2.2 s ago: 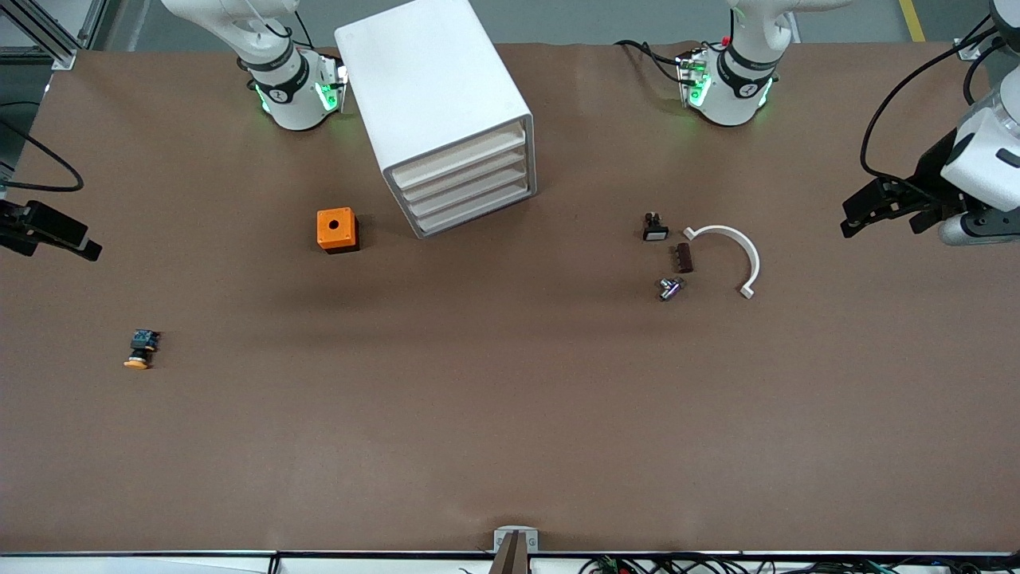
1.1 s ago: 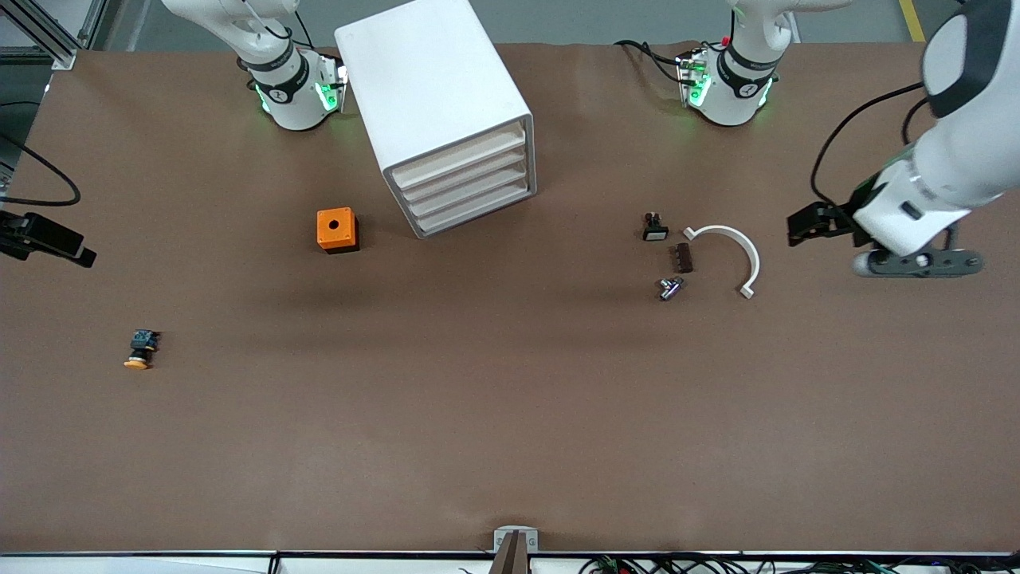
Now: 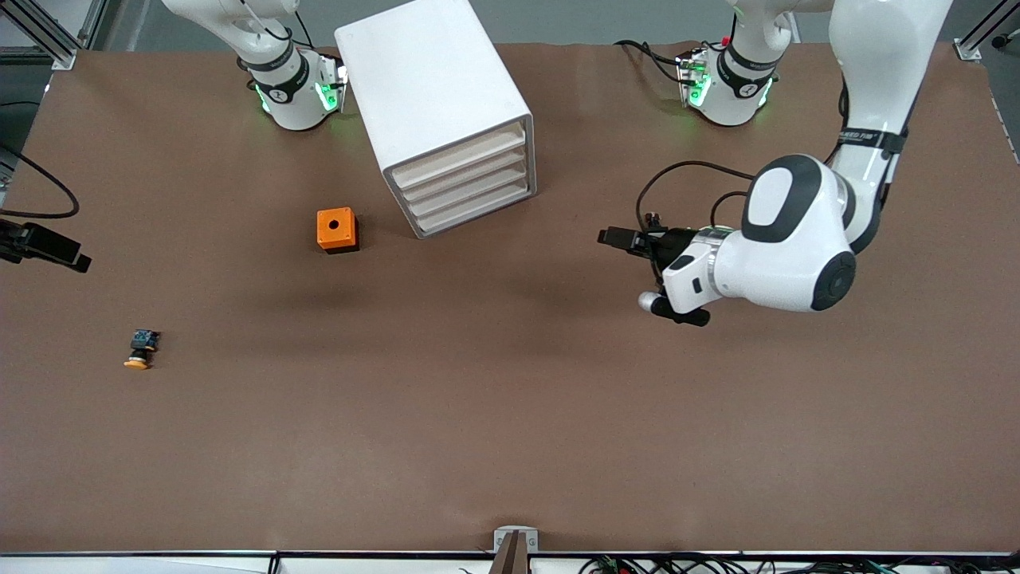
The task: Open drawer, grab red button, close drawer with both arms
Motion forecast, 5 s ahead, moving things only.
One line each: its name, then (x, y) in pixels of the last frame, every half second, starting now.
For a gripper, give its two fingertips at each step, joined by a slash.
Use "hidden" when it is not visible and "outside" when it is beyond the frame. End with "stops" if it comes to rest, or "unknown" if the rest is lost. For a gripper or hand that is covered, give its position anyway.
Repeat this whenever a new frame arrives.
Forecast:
white drawer: (441, 118) (441, 118) (441, 118) (441, 118) (441, 118) (441, 118) (441, 118) (441, 118) (447, 133) (464, 172) (474, 194)
red push button: hidden hidden hidden hidden hidden hidden hidden hidden (451, 175) (464, 205) (473, 226)
robot's left gripper: (601, 237)/(638, 249) (549, 227)/(579, 241) (511, 223)/(531, 240) (497, 209)/(511, 230) (482, 183)/(495, 206) (467, 167)/(476, 186) (456, 165)/(465, 181) (454, 167)/(458, 173) (458, 178)/(460, 180) (479, 227)/(481, 230) (485, 246)/(487, 250)
robot's right gripper: (25, 258)/(86, 266) (48, 269)/(107, 277) (64, 277)/(122, 283) (81, 281)/(140, 286) (113, 282)/(171, 288) (123, 272)/(179, 282) (153, 261)/(207, 278) (178, 255)/(231, 276) (215, 245)/(265, 270) (272, 229)/(319, 259) (351, 215)/(392, 250)

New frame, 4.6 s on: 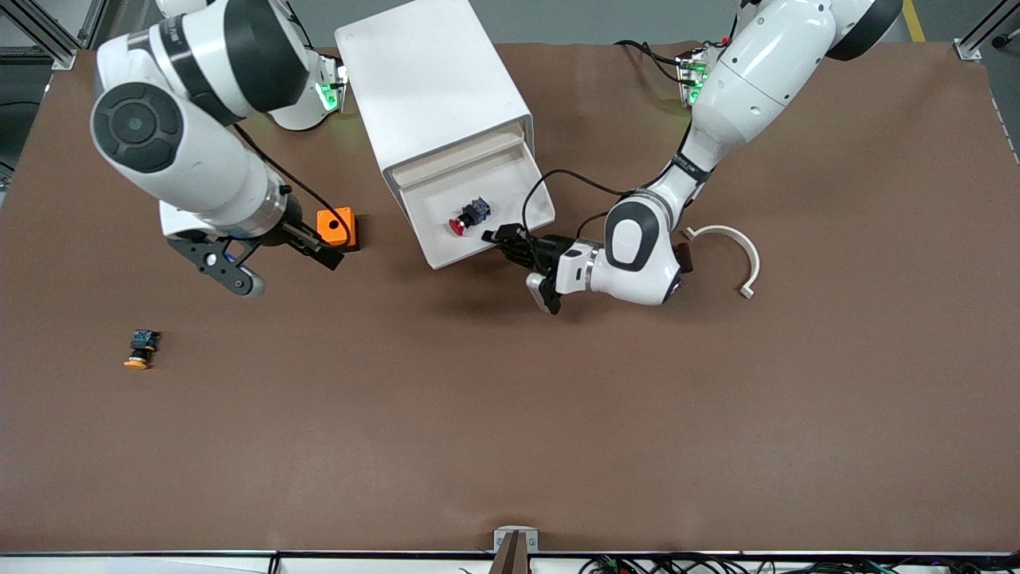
white drawer: (470, 185) (475, 197) stops
red push button: (469, 217) (475, 229) (480, 239) (480, 239) (480, 239) (480, 239) (479, 240) (455, 246) (370, 262) (254, 292) (201, 318)
robot's left gripper: (483, 236)/(484, 238) (486, 249)/(491, 255) (515, 276)/(542, 286) (582, 302)/(617, 313) (619, 323)/(665, 324) (616, 333)/(660, 318) (615, 337)/(657, 321) (615, 337)/(657, 321) (610, 338)/(652, 321) (546, 316)/(585, 297) (508, 288)/(547, 270)
robot's right gripper: (289, 226)/(334, 258) (375, 215)/(414, 251) (424, 226)/(458, 263) (453, 228)/(484, 263) (461, 226)/(492, 258) (465, 221)/(495, 251) (474, 231)/(488, 245) (458, 229)/(472, 245) (365, 249)/(383, 265) (243, 283)/(264, 294) (186, 315)/(208, 319)

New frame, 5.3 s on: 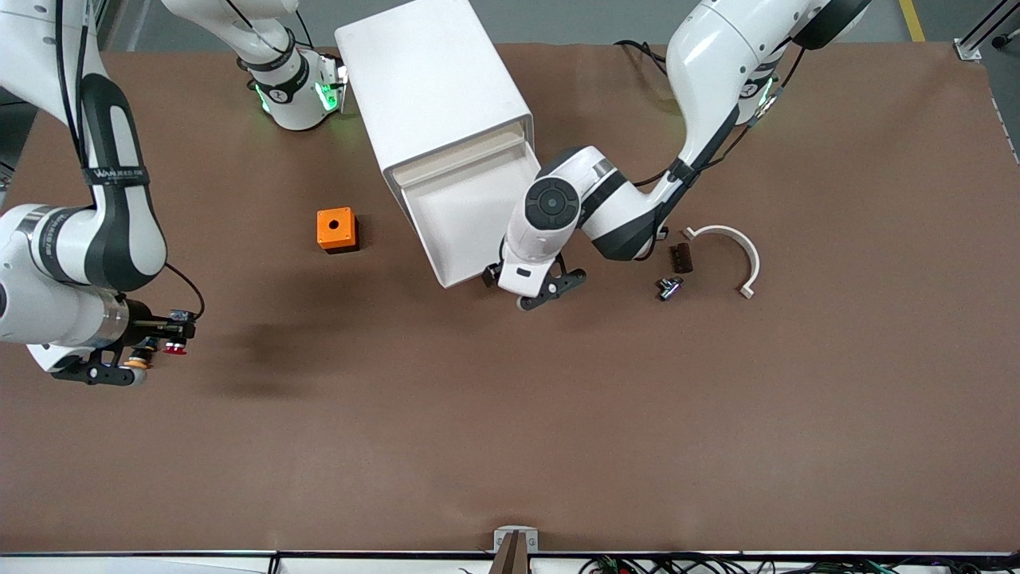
white drawer: (478, 203) (462, 167) (449, 135) (443, 121) stops
red push button: (178, 332) (179, 352) (184, 354) (191, 354) stops
robot's left gripper: (498, 279)/(536, 259) (470, 246)/(507, 225) (451, 219)/(489, 199) (447, 209)/(485, 189) (441, 198)/(478, 177) (468, 243)/(504, 219) (508, 278)/(549, 259) (615, 315)/(663, 308) (682, 320)/(735, 315) (796, 293)/(857, 288) (870, 248)/(938, 243)
robot's right gripper: (169, 330)/(190, 332) (168, 351)/(189, 352) (173, 352)/(192, 354) (179, 352)/(199, 354) (183, 351)/(202, 353) (174, 351)/(207, 354) (159, 352)/(203, 356) (148, 329)/(197, 336) (110, 289)/(167, 295) (44, 274)/(110, 275) (29, 253)/(95, 255)

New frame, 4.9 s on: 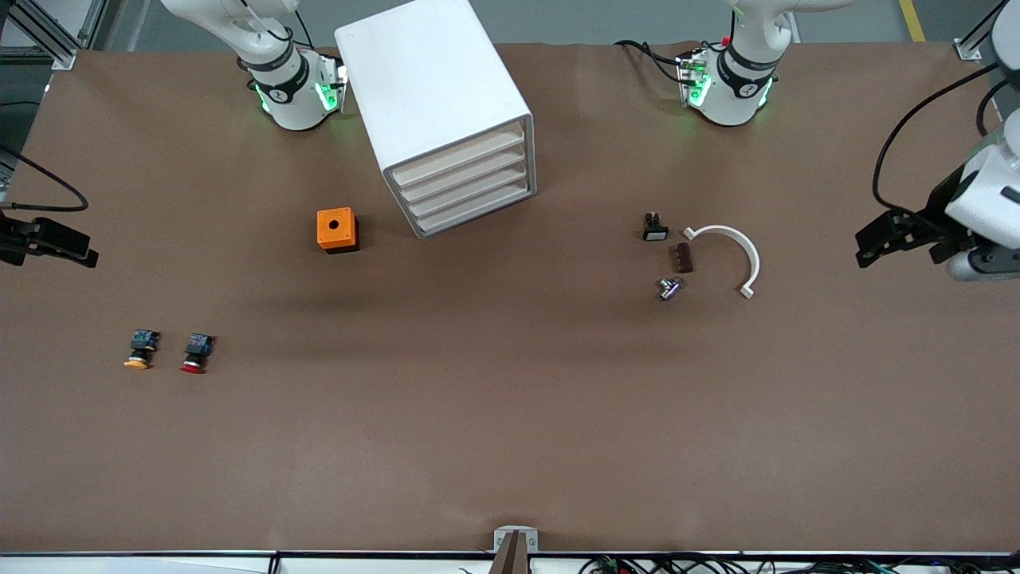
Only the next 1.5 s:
robot's left gripper: (858, 265)/(925, 260) (882, 231)/(953, 228) (887, 219)/(959, 217) (875, 219)/(942, 215)
robot's right gripper: (27, 260)/(94, 261) (25, 236)/(90, 241) (11, 236)/(76, 242) outside/(64, 243)

